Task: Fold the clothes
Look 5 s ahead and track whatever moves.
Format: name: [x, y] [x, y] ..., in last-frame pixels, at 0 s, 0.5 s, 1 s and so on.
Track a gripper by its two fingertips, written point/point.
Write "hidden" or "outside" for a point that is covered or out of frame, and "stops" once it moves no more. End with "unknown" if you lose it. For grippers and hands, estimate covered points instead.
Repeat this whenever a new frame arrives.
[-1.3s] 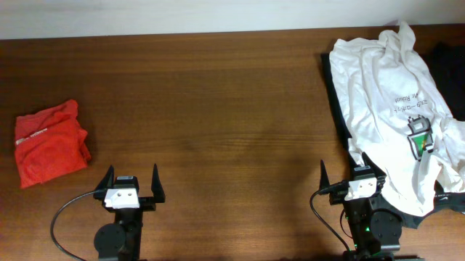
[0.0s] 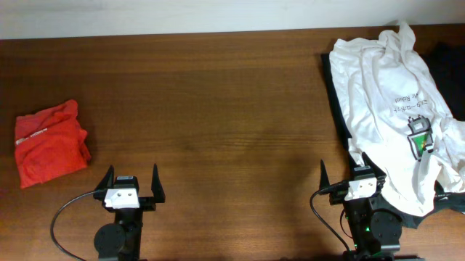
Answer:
white printed T-shirt: [398, 116] [398, 116] [398, 116] [398, 116] [398, 116] [398, 116] [398, 116] [398, 116] [398, 116] [392, 117] [384, 117]
robot's left gripper: [113, 167]/[153, 165] [113, 167]/[153, 165] [113, 167]/[153, 165] [113, 167]/[153, 165] [113, 167]/[153, 165] [117, 167]/[156, 166] [113, 159]/[154, 158] [112, 145]/[153, 144] stops
robot's right gripper: [322, 161]/[361, 154] [322, 161]/[361, 154] [322, 161]/[361, 154] [322, 161]/[361, 154] [322, 161]/[361, 154] [323, 162]/[362, 157] [327, 157]/[366, 151] [335, 148]/[374, 148] [356, 161]/[386, 170] [375, 159]/[375, 160] [317, 138]/[317, 138]

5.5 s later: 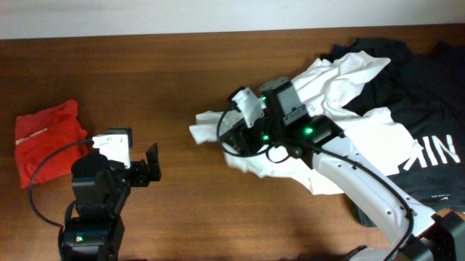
white printed T-shirt: [320, 130] [296, 136] [296, 136] [298, 134] [280, 122] [158, 106] [156, 105] [156, 104] [155, 103] [152, 108] [149, 114]
robot's left gripper: [113, 147]/[154, 146] [136, 142]/[172, 146] [178, 161]/[205, 157] [215, 155]/[217, 154] [156, 101]/[156, 101] [104, 109]/[131, 90] [164, 174]/[192, 156] [181, 164]/[205, 146] [185, 152]/[196, 143] [176, 159]/[176, 159] [111, 188]/[111, 188]
robot's right gripper: [220, 141]/[236, 128] [293, 117]/[329, 115] [309, 126]/[346, 127] [309, 128]/[346, 130] [311, 131]/[349, 132] [312, 132]/[349, 134] [312, 133]/[349, 135] [312, 133]/[349, 135] [312, 133]/[349, 135] [312, 133]/[349, 135] [288, 126]/[320, 128]

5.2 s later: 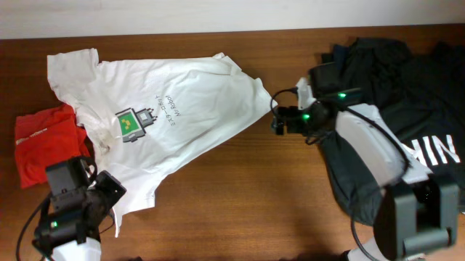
white printed T-shirt: [149, 115] [149, 115] [160, 112] [171, 109] [197, 99] [210, 102] [199, 88] [196, 61] [203, 75] [216, 103] [220, 122]
robot's left gripper: [110, 189]/[110, 189] [112, 188]/[112, 188] [111, 185]/[111, 185] [109, 170]/[109, 170] [83, 111]/[83, 111] [15, 63]/[15, 63] [47, 9]/[47, 9] outside [88, 66]/[88, 66] [126, 142]/[126, 142] [125, 169]/[125, 169]
robot's right gripper: [271, 127]/[301, 129] [261, 108]/[281, 112] [260, 103]/[271, 105] [296, 114]/[296, 114] [345, 75]/[345, 75] [396, 54]/[397, 54] [346, 2]/[346, 2] outside [350, 56]/[350, 56] [338, 117]/[338, 118] [328, 165]/[328, 165]

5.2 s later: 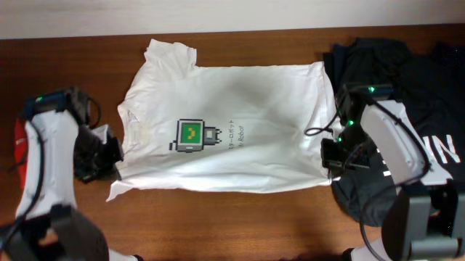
white printed T-shirt: [219, 126] [217, 122] [215, 118] stops
robot's left gripper: [120, 180]/[120, 180] [115, 177]/[115, 177] [123, 137]/[123, 137] [122, 124]/[122, 124] [113, 147]/[141, 131] [108, 156]/[138, 141] [101, 169]/[131, 153] [126, 155]/[149, 146] [161, 150]/[184, 153] [167, 158]/[171, 159] [169, 159]/[169, 159]
robot's right gripper: [330, 179]/[330, 179] [331, 171]/[331, 171] [325, 123]/[327, 123] [318, 116]/[319, 116] [317, 128]/[343, 133] [324, 146]/[351, 153] [325, 153]/[352, 160] stops

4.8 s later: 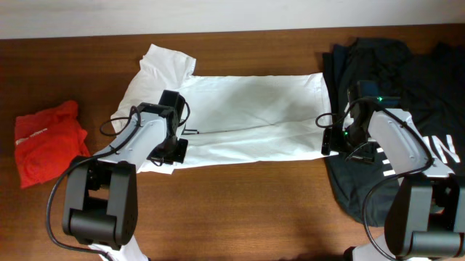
white printed T-shirt: [214, 117] [214, 117] [214, 117] [214, 117] [214, 117] [214, 117] [214, 117] [214, 117] [210, 120] [202, 125] [202, 125]
robot's left gripper: [169, 160]/[169, 160] [167, 157]/[174, 158] [170, 160]/[179, 161] [172, 161]/[178, 162] [172, 149]/[172, 149] [160, 116]/[169, 117] [135, 150]/[148, 148] [116, 168]/[141, 160] [124, 167]/[138, 162] [105, 184]/[122, 173] [89, 150]/[112, 136]

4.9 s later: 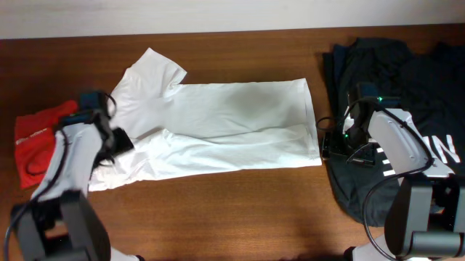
robot's left gripper: [99, 160]/[122, 148] [82, 146]/[103, 132] [74, 153]/[90, 138] [95, 64]/[128, 60] [114, 68]/[142, 66] [134, 70]/[152, 70] [144, 79]/[145, 79] [145, 88]/[146, 88] [145, 91]/[146, 91] [145, 91]/[146, 91] [124, 87]/[124, 87]
robot's right gripper: [325, 158]/[353, 165] [325, 159]/[353, 166] [325, 156]/[353, 162] [325, 157]/[353, 163] [325, 160]/[353, 166] [325, 160]/[353, 166] [318, 142]/[344, 147] [294, 85]/[317, 84] [293, 79]/[313, 78] [300, 83]/[300, 83] [313, 93]/[314, 93]

